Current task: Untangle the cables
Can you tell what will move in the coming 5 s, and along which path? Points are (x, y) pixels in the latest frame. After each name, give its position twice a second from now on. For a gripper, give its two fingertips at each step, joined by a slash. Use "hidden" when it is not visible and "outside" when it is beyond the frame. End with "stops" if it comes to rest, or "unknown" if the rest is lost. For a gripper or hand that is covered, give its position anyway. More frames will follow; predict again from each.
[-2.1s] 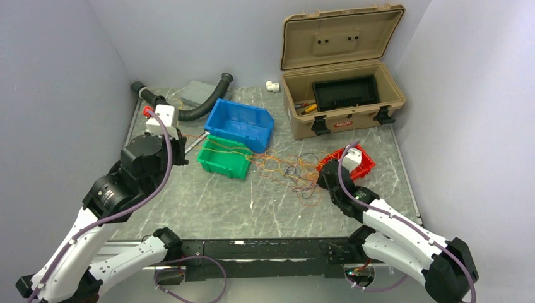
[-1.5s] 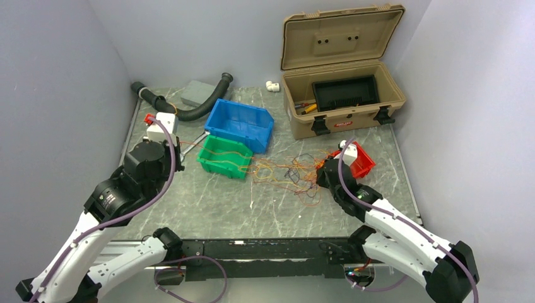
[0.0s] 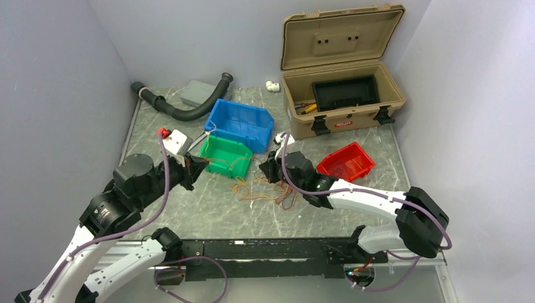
orange cable: (276, 186) (262, 156) (252, 141) (261, 130) (296, 118) (307, 122) (287, 122) (280, 128) (308, 131) (334, 122) (330, 118)
purple cable: (283, 186) (271, 190) (258, 200) (265, 191) (294, 181) (317, 191) (284, 178) (270, 175) (282, 179) (288, 183) (295, 188)
orange cable: (276, 194) (264, 194) (254, 197) (256, 190) (277, 185) (297, 195) (271, 188) (264, 186) (273, 186) (280, 190) (283, 192)
tangle of yellow and dark cables: (263, 189) (261, 189) (253, 193) (260, 186) (291, 178) (315, 187) (281, 177) (267, 176) (282, 178) (294, 183) (299, 187)
robot's left gripper: (208, 160)/(208, 160) (200, 159)/(224, 171) (237, 157)/(252, 174) (246, 169)/(247, 169) (240, 171)/(244, 173) (261, 152)/(271, 168) (282, 150)/(285, 153) (262, 154)/(262, 154) (256, 168)/(256, 168) (229, 172)/(229, 172) (234, 167)/(252, 175)
robot's right gripper: (260, 165)/(260, 165) (259, 121)/(259, 121) (253, 117)/(253, 117) (269, 98)/(269, 98) (329, 85)/(329, 85) (321, 91)/(321, 91) (301, 94)/(302, 94) (310, 108)/(311, 108) (329, 104)/(329, 104) (372, 109)/(372, 109) (322, 102)/(322, 102)

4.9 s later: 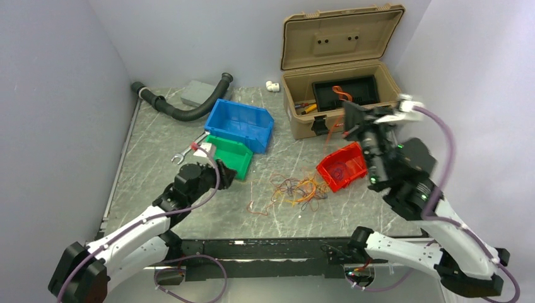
orange cable: (336, 120) (312, 113) (310, 106) (322, 99) (321, 96) (312, 95) (328, 103) (318, 127) (291, 110) (257, 113) (249, 112)
purple cable: (295, 189) (296, 183) (300, 178) (305, 173) (313, 177) (294, 174) (274, 178) (259, 184) (237, 184) (221, 184) (219, 187)
orange cable: (284, 193) (280, 189) (282, 187) (288, 185) (300, 186) (287, 184) (272, 186) (260, 193) (231, 193) (214, 194) (213, 197)
tangle of yellow and dark cables: (301, 189) (294, 180) (296, 174) (305, 171) (317, 175) (292, 172) (270, 177) (251, 187) (228, 185) (213, 184) (211, 188)
robot's left gripper: (228, 169)/(237, 171) (261, 170)/(273, 183) (288, 174)/(289, 176) (268, 189)/(268, 189) (265, 174)/(276, 183) (286, 161)/(297, 172) (262, 173)/(262, 173) (241, 182)/(241, 182) (210, 176)/(210, 176) (198, 176)/(198, 176) (196, 181)/(196, 181)
robot's right gripper: (345, 101)/(345, 101) (308, 92)/(308, 92) (296, 79)/(296, 79) (343, 40)/(344, 40) (330, 60)/(330, 60) (318, 65)/(319, 65) (359, 68)/(359, 69) (330, 126)/(330, 126) (312, 106)/(312, 106) (271, 75)/(271, 75) (249, 70)/(249, 70)

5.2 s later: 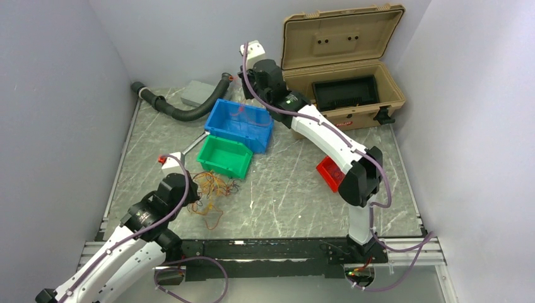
orange cable: (247, 111) (249, 125) (250, 130) stops
purple cable: (219, 188) (219, 189) (219, 190) (217, 191) (230, 194) (238, 194) (240, 193) (242, 191) (243, 189) (253, 180) (271, 176)
orange cable: (212, 198) (212, 198) (214, 198) (216, 199) (229, 201) (234, 202) (235, 203) (235, 203) (235, 201) (237, 195) (252, 190)
tangle of yellow and dark cables: (210, 190) (210, 190) (213, 191) (218, 192) (234, 193) (240, 194) (241, 194) (241, 191) (239, 189) (231, 182) (232, 184)
robot's left gripper: (196, 185)/(196, 185) (198, 187)/(198, 187) (199, 187)/(199, 187) (209, 187)/(209, 187) (231, 186)/(231, 186) (236, 189)/(236, 189) (236, 187)/(236, 187) (235, 183)/(235, 183) (235, 182)/(235, 182) (217, 175)/(217, 175) (212, 181)/(212, 181)
robot's right gripper: (243, 82)/(244, 82) (248, 109)/(248, 109) (244, 118)/(261, 112) (251, 126)/(272, 118) (261, 189)/(275, 177) (257, 198)/(265, 184) (265, 195)/(274, 184) (262, 198)/(272, 186) (261, 194)/(263, 192) (287, 170)/(287, 170) (322, 159)/(323, 159)

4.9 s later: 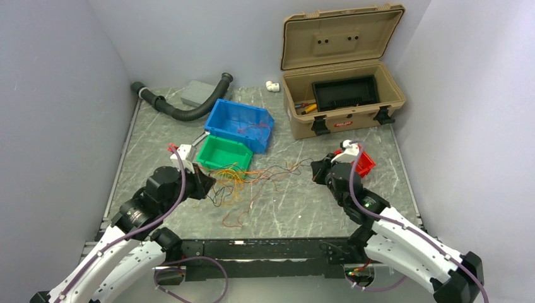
purple cable: (269, 176) (282, 178) (292, 164) (303, 143) (314, 125) (307, 147) (298, 187) (311, 200) (313, 201) (313, 201) (299, 192)
orange cable: (251, 190) (258, 193) (261, 193) (262, 193) (263, 193) (264, 192) stops
tangle of yellow and dark cables: (230, 182) (240, 189) (244, 190) (247, 192) (249, 193) (250, 192) (251, 192) (252, 192) (252, 192) (252, 192) (259, 187)
robot's left gripper: (214, 179)/(214, 179) (193, 184)/(216, 183) (227, 175)/(246, 186) (265, 151)/(280, 166) (251, 176)/(261, 179) (247, 176)/(254, 179) (244, 175)/(251, 179) (239, 173)/(249, 179) (234, 168)/(245, 175) (230, 168)/(242, 175) (242, 176)/(256, 189)
robot's right gripper: (314, 162)/(314, 162) (331, 158)/(331, 158) (310, 137)/(310, 137) (307, 102)/(307, 102) (368, 76)/(368, 76) (348, 105)/(348, 105) (306, 168)/(325, 165) (275, 170)/(294, 169) (271, 161)/(283, 173) (271, 169)/(272, 170) (266, 159)/(266, 159)

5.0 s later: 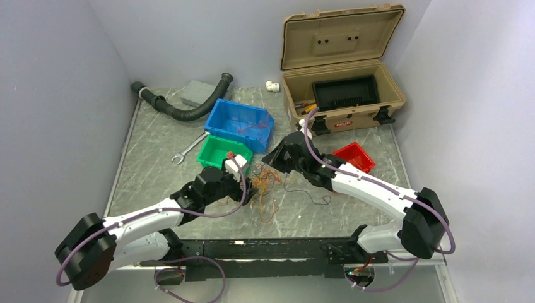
purple cable: (298, 191) (297, 174) (312, 139) (331, 131) (339, 149) (341, 163) (342, 169) stops
robot's right gripper: (264, 159)/(264, 159) (280, 149)/(280, 149) (321, 106)/(321, 106) (337, 101)/(337, 101) (352, 115)/(352, 116) (359, 129)/(359, 129) (373, 136)/(373, 137) (397, 132)/(397, 132) (406, 124)/(407, 124) (362, 144)/(362, 145) (351, 166)/(351, 166)

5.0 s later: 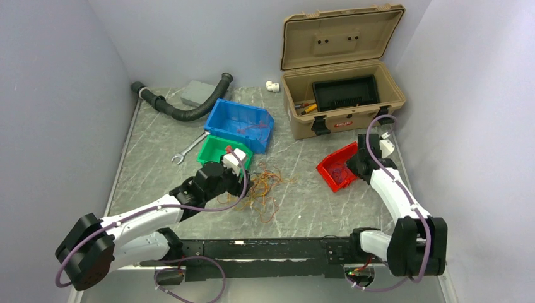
orange cable: (266, 193) (266, 193) (266, 193) (266, 193) (262, 187) (256, 173) (245, 119) (254, 115) (246, 119) (240, 121) (238, 126)
robot's left gripper: (239, 172)/(253, 182) (239, 172)/(253, 182) (241, 177)/(255, 187) (246, 183)/(246, 183) (250, 169)/(250, 169) (253, 151)/(253, 151) (211, 92)/(211, 92) (232, 96)/(232, 96) (230, 95)/(230, 95) (213, 101)/(213, 101) (212, 126)/(235, 129)
robot's right gripper: (351, 166)/(351, 166) (348, 156)/(360, 169) (319, 145)/(338, 150) (294, 170)/(311, 169) (265, 189)/(278, 180) (254, 188)/(268, 180) (267, 176)/(285, 172) (254, 180)/(265, 165) (229, 170)/(235, 157) (237, 154)/(237, 153) (246, 130)/(246, 130)

